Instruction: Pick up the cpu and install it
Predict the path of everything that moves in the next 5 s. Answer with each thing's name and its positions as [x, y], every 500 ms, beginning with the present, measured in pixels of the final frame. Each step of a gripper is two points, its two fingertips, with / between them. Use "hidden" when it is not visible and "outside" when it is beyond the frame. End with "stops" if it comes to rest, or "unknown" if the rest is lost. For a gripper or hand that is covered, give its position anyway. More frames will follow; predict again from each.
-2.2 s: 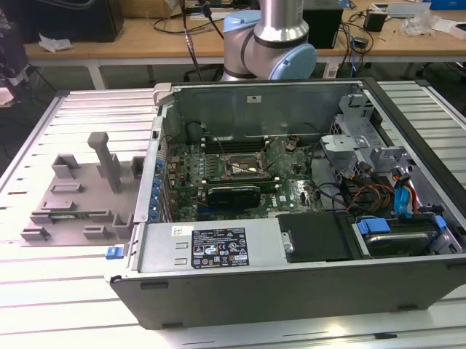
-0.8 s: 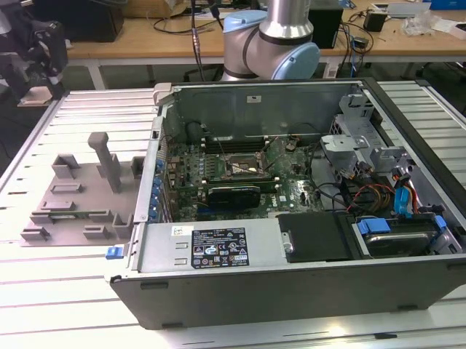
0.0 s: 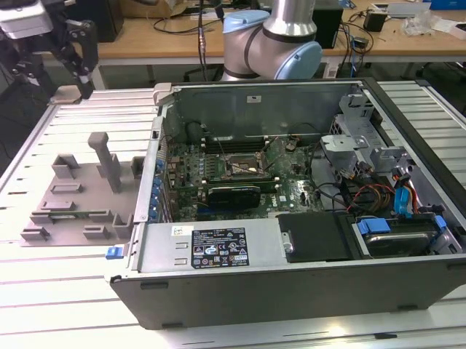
square silver CPU: [66, 95] [81, 95] [96, 94] [111, 93] [130, 92] [153, 92] [170, 91] [184, 92] [193, 95] [203, 99] [213, 102]
gripper: [85, 95]/[54, 95] [103, 94]/[72, 95] [121, 94]/[90, 94] [136, 94]/[106, 94] [151, 94]/[121, 94] [172, 93]/[142, 94] [190, 93]/[160, 93] [202, 93]/[172, 93] [211, 93]/[181, 93] [218, 97]/[189, 97] [229, 105]/[200, 105]

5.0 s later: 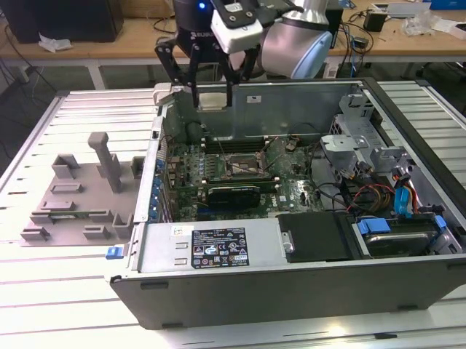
square silver CPU: [213, 102] [219, 107] [226, 112] [233, 117] [240, 121] [239, 125] [239, 129] [239, 133] [239, 138] stops
gripper: [229, 105]/[200, 105] [242, 110]/[214, 111] [254, 117]/[227, 118] [254, 121]/[228, 121] [253, 124]/[228, 124] [252, 128]/[228, 129] [251, 131]/[228, 132] [251, 134]/[227, 135] [251, 139]/[228, 140] stops

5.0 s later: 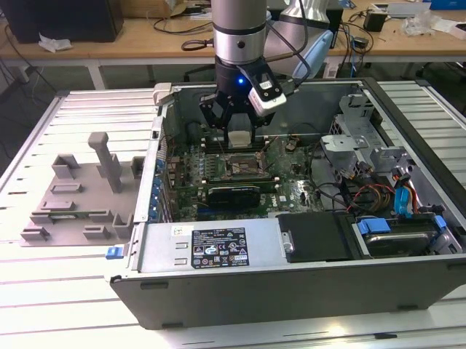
gripper: [251, 141]/[229, 142] [251, 141]/[229, 142] [251, 142]/[229, 142] [252, 143]/[229, 141] [252, 144]/[230, 141] [252, 145]/[230, 141] [252, 146]/[231, 140] [252, 148]/[232, 140] [251, 150]/[234, 140] [250, 151]/[235, 140] [248, 153]/[236, 141]

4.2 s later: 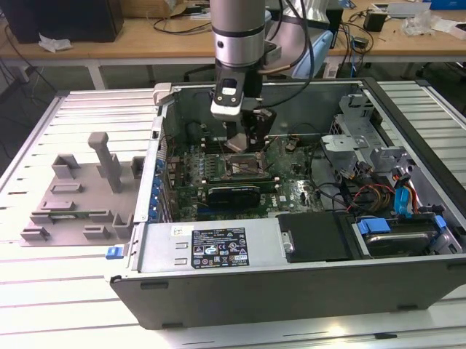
square silver CPU: [238, 142] [238, 143] [239, 144] [239, 145] [239, 146] [240, 147] [240, 148] [242, 151] [242, 151] [244, 153] [246, 156]
gripper: [251, 150]/[234, 140] [249, 152]/[235, 140] [248, 154]/[237, 141] [246, 155]/[238, 141] [244, 157]/[240, 142] [242, 157]/[241, 143] [243, 159]/[241, 144] [244, 161]/[242, 146] [245, 161]/[242, 147] [245, 163]/[243, 148] [248, 165]/[245, 150]

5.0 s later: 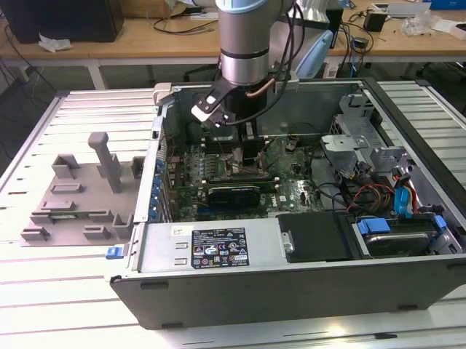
gripper: [248, 165]/[245, 150] [247, 167]/[245, 153] [247, 169]/[245, 154] [246, 171]/[244, 157] [244, 173]/[243, 159] stops

